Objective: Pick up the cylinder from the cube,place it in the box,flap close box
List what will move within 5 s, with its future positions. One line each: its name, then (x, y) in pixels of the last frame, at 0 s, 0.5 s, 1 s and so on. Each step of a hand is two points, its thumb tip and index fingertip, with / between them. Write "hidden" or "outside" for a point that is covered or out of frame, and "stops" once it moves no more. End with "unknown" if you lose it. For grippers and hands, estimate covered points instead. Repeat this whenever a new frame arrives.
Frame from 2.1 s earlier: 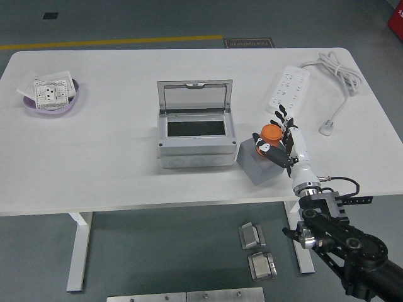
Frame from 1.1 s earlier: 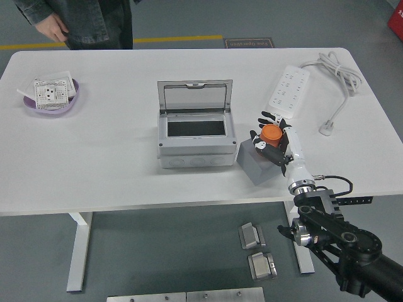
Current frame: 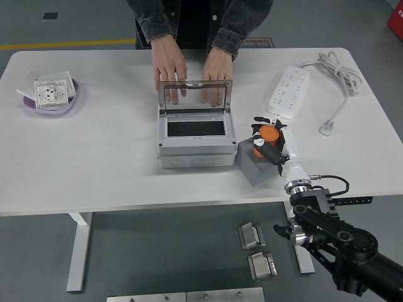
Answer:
orange cylinder: (266, 142) (267, 142) (263, 130) (233, 112) (210, 111) (208, 117) (206, 122) (204, 125) (199, 127) stops
white and black robot hand: (254, 133)/(254, 118) (254, 131)/(252, 120) (248, 118)/(245, 108) (214, 107)/(210, 98) (190, 114)/(185, 105) (188, 122)/(182, 112) (186, 128)/(178, 116) (185, 130)/(176, 111) (187, 129)/(179, 103) (186, 106)/(180, 76) (190, 93)/(185, 63)
human hand on the right: (203, 83)/(204, 103) (200, 80)/(206, 105) (200, 76)/(206, 104) stops

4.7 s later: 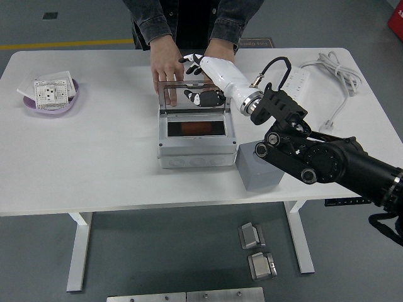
transparent box flap: (195, 96) (195, 96) (195, 97) (195, 101) (195, 106) (195, 117) (196, 123) stops
white and black robot hand: (185, 91)/(179, 60) (193, 94)/(188, 65) (199, 98)/(194, 69) (196, 107)/(190, 77) (197, 121)/(190, 89) (195, 135)/(189, 103) (207, 138)/(204, 106) (240, 122)/(243, 90) (276, 87)/(288, 55) (299, 64)/(315, 33) (356, 62)/(372, 26)
human hand on the left: (183, 79)/(180, 89) (183, 79)/(180, 89) (182, 80)/(179, 92) (180, 85)/(174, 104) (179, 86)/(174, 101) (184, 79)/(180, 93) (117, 41)/(115, 53) (48, 8)/(45, 17) outside outside outside
human hand on the right: (202, 74)/(207, 104) (202, 74)/(207, 104) (202, 74)/(207, 104) (202, 74)/(207, 102) (203, 74)/(206, 98) (205, 75)/(206, 101) (166, 59)/(170, 76) (126, 43)/(133, 48) outside outside outside

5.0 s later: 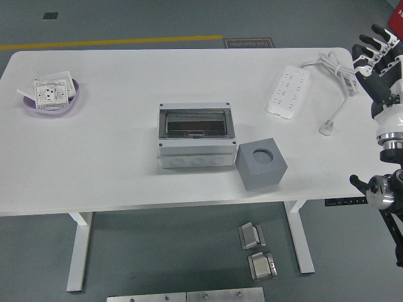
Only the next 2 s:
white and black robot hand: (356, 62)/(372, 26) (357, 60)/(371, 33) (358, 59)/(369, 38) stops

